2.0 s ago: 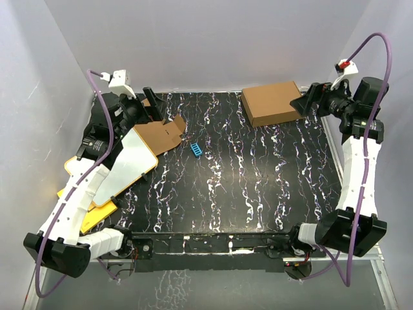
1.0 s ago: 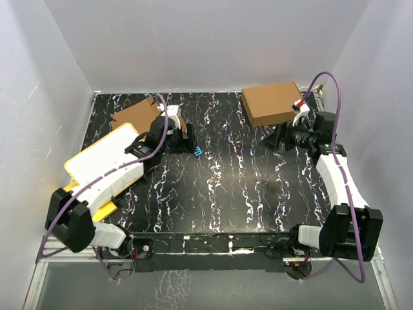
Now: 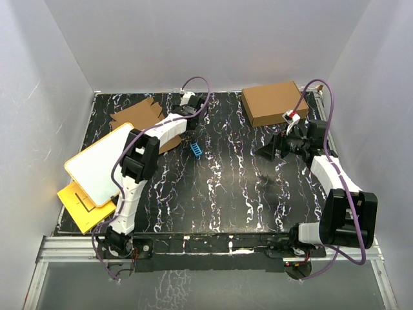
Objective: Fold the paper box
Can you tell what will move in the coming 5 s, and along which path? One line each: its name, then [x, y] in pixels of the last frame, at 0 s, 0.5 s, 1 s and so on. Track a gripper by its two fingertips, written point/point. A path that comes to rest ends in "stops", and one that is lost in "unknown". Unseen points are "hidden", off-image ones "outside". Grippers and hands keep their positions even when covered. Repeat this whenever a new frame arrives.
unfolded brown cardboard box blank: [147, 127] [155, 117] [206, 129] [220, 153] [223, 160] stops
robot's left gripper: [174, 125]/[184, 125] [186, 120]/[187, 120] [220, 123]/[221, 123] [238, 165]/[240, 166] [225, 165]/[242, 175] [171, 142]/[189, 141] [177, 142]/[188, 141] [181, 149]/[188, 148] [187, 149]/[188, 149] [187, 149]/[188, 149] [187, 158]/[187, 158]
robot's right gripper: [255, 151]/[266, 144] [255, 151]/[265, 144] [255, 151]/[266, 145] [267, 144]/[280, 142] [268, 143]/[281, 142] [267, 143]/[279, 142] [267, 142]/[278, 141] [266, 143]/[278, 141] [266, 143]/[277, 142] [263, 146]/[273, 143] [263, 148]/[271, 144]

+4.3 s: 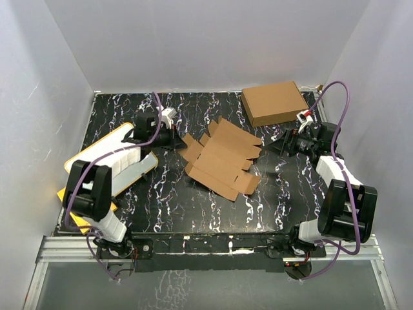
unfolded brown cardboard box blank: [222, 158] [222, 161] [222, 164] [223, 167] [226, 167] [229, 167] [231, 165] [231, 165] [231, 166] [230, 167] [226, 170]
robot's left gripper: [187, 146]/[188, 146] [188, 155]/[189, 156] [185, 158]/[185, 159] [186, 157]/[186, 157] [192, 160]/[193, 160] [192, 161]/[193, 161] [189, 157]/[195, 161] [186, 149]/[200, 154] [203, 137]/[209, 138] [216, 141]/[217, 142] [214, 145]/[214, 145]
robot's right gripper: [264, 146]/[274, 144] [263, 147]/[272, 144] [263, 147]/[272, 144] [260, 152]/[267, 155] [252, 157]/[256, 164] [254, 156]/[255, 157] [256, 151]/[256, 152] [256, 151]/[256, 151] [255, 152]/[255, 152] [252, 153]/[253, 153] [252, 150]/[254, 147]

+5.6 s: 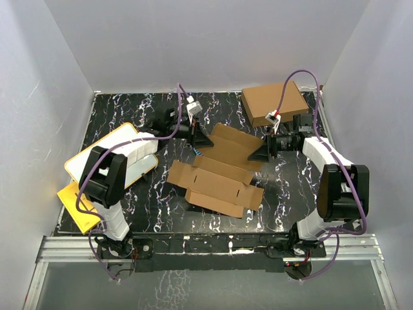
robot's left gripper: [214, 144]/[214, 145] [215, 144]/[215, 144] [215, 144]/[215, 145] [215, 144]/[215, 145] [205, 138]/[208, 140] [179, 143]/[193, 149] [173, 168]/[179, 167] [174, 182]/[178, 181] [185, 182]/[188, 181] [188, 186]/[192, 184] [190, 188]/[195, 187]

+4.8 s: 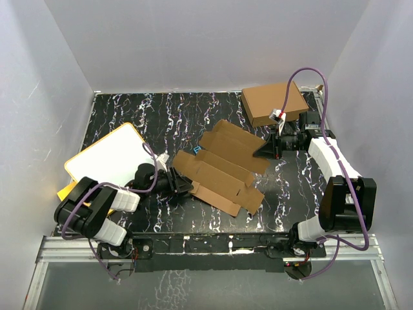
robot's left gripper: [189, 188]/[194, 187] [192, 188]/[195, 186] [194, 186]/[196, 185] [194, 189]/[196, 188] [196, 188]/[197, 187] [197, 187]/[197, 187] [190, 182]/[195, 181] [177, 149]/[182, 150] [188, 145]/[192, 147] [195, 149]/[198, 152] [199, 160]/[202, 163]

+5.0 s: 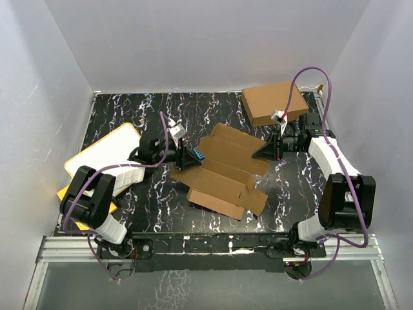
unfolded brown cardboard box blank: [224, 170] [224, 170] [224, 170] [223, 170] [223, 170] [223, 172] [230, 148] [230, 125] [227, 108] [226, 101] [225, 103]
robot's left gripper: [199, 160]/[202, 163] [201, 158]/[204, 163] [206, 159]/[208, 164] [209, 159]/[210, 162] [211, 161]/[211, 162] [192, 146]/[200, 153] [173, 159]/[185, 163] [171, 164]/[183, 165] [177, 161]/[186, 164] [186, 141]/[191, 144] [198, 130]/[201, 136]
robot's right gripper: [252, 154]/[252, 154] [252, 155]/[252, 154] [251, 155]/[251, 155] [250, 156]/[251, 156] [250, 156]/[251, 156] [251, 157]/[251, 156] [257, 139]/[257, 139] [262, 116]/[262, 116] [264, 95]/[264, 95] [266, 91]/[266, 90] [267, 93]/[267, 93]

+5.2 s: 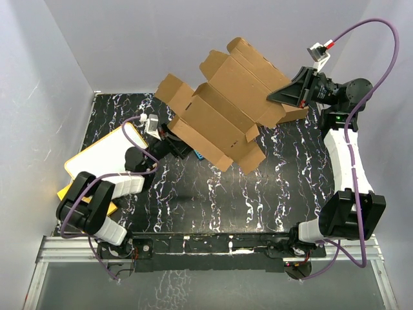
unfolded brown cardboard box blank: [225, 105] [235, 103] [225, 120] [226, 119] [226, 116] [226, 111] [227, 104] [223, 91] [223, 92] [215, 98] [214, 99]
robot's left gripper: [197, 131]/[201, 138] [176, 145]/[183, 148] [215, 136]/[221, 132] [218, 126]/[224, 118] [222, 117]/[223, 117] [213, 134]/[221, 129] [176, 152]/[183, 152] [185, 138]/[189, 138] [194, 114]/[196, 116] [194, 121]/[197, 125] [195, 131]/[197, 138]
robot's right gripper: [267, 95]/[267, 95] [268, 98]/[268, 98] [255, 114]/[255, 114] [247, 121]/[247, 121] [244, 124]/[244, 124] [248, 122]/[249, 122] [254, 104]/[255, 104] [259, 89]/[259, 89] stops

